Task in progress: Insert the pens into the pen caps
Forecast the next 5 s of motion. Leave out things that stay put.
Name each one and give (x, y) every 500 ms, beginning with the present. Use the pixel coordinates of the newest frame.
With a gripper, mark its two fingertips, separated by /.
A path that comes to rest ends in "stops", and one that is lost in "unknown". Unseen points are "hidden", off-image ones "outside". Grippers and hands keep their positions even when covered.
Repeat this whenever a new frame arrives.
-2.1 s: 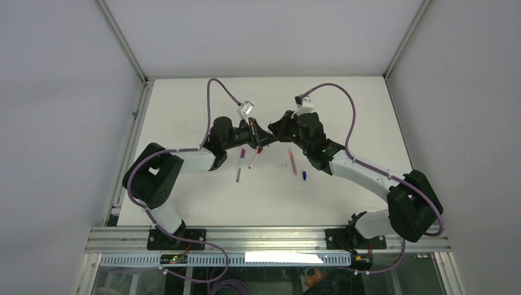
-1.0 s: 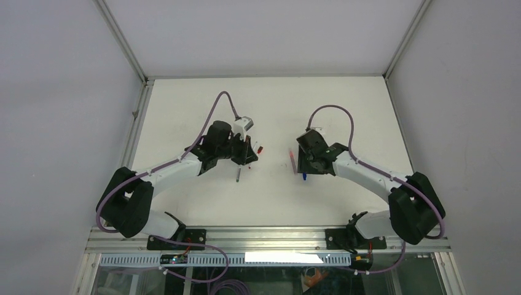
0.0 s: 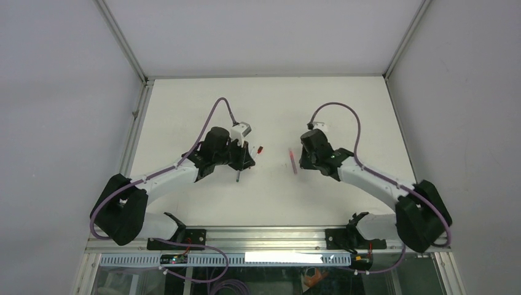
blue pen cap: hidden (277, 130) (269, 131) (269, 132) (268, 134) (271, 134) (271, 136) (271, 139) stops
thin white pen with blue tip: (250, 156) (263, 151) (267, 150) (267, 149) (266, 149) (267, 149) (267, 151) (267, 153) stops
robot's left gripper: (253, 162)/(255, 163) (270, 156)/(271, 156) (274, 155)/(274, 156) (274, 155)/(274, 155) (274, 155)/(274, 155) (274, 155)/(274, 155) (274, 155)/(274, 156) (274, 157)/(274, 157) stops
robot's right gripper: (303, 161)/(303, 161) (279, 125)/(279, 125) (270, 126)/(270, 126) (269, 127)/(269, 127) (269, 129)/(269, 129) (272, 129)/(273, 129) (272, 130)/(272, 130) (272, 133)/(272, 133) stops

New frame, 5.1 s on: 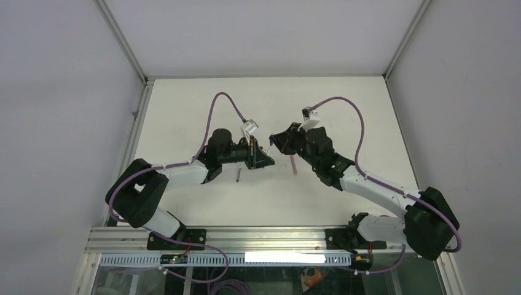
blue pen cap: (271, 142) (269, 143) (272, 140) (272, 136) (269, 137) (266, 138) (265, 138) (258, 131) (256, 137) stops
thin white pen with blue tip: (267, 156) (266, 156) (269, 151) (269, 146) (267, 146) (265, 147) (264, 147) (254, 142) (253, 148) (257, 147) (258, 147)
robot's left gripper: (273, 160)/(274, 160) (272, 160)/(273, 161) (273, 154)/(274, 155) (272, 150)/(273, 150) (266, 149)/(268, 150) (263, 152)/(265, 152) (262, 152)/(263, 153) (257, 141)/(258, 141) (258, 152)/(259, 153) stops
robot's right gripper: (272, 137)/(272, 137) (269, 139)/(270, 139) (273, 136)/(273, 136) (274, 132)/(274, 132) (271, 134)/(271, 134) (267, 137)/(268, 137) (266, 137)/(266, 137) (268, 138)/(277, 138) (262, 130)/(271, 129) (255, 133)/(261, 132) (255, 134)/(256, 133)

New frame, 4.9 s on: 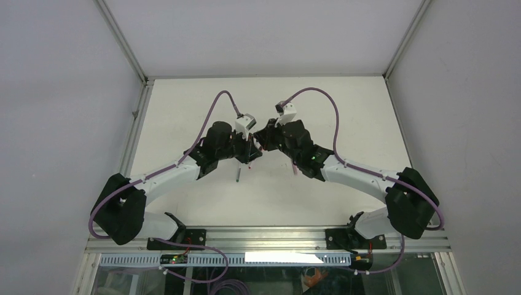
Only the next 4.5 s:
blue pen cap: (255, 137) (253, 137) hidden hidden (259, 147) (270, 148) (277, 154) hidden (276, 156) (276, 156)
thin white pen with blue tip: (258, 147) (257, 147) hidden hidden (256, 156) (265, 159) (274, 165) stops
robot's left gripper: (260, 152)/(261, 153) (255, 149)/(256, 150) (248, 153)/(250, 154) (249, 152)/(251, 153) (255, 161)/(256, 162) (263, 161)/(265, 162) (271, 165)/(271, 166) (269, 166)/(270, 166) (237, 138)/(257, 145) (193, 127)/(214, 127)
robot's right gripper: (256, 133)/(256, 133) (252, 133)/(253, 133) (247, 137)/(248, 137) (247, 136)/(253, 136) (303, 111)/(321, 115) (311, 131)/(329, 135) (316, 135)/(334, 139) (317, 136)/(335, 140) (292, 141)/(314, 142) (295, 126)/(317, 129)

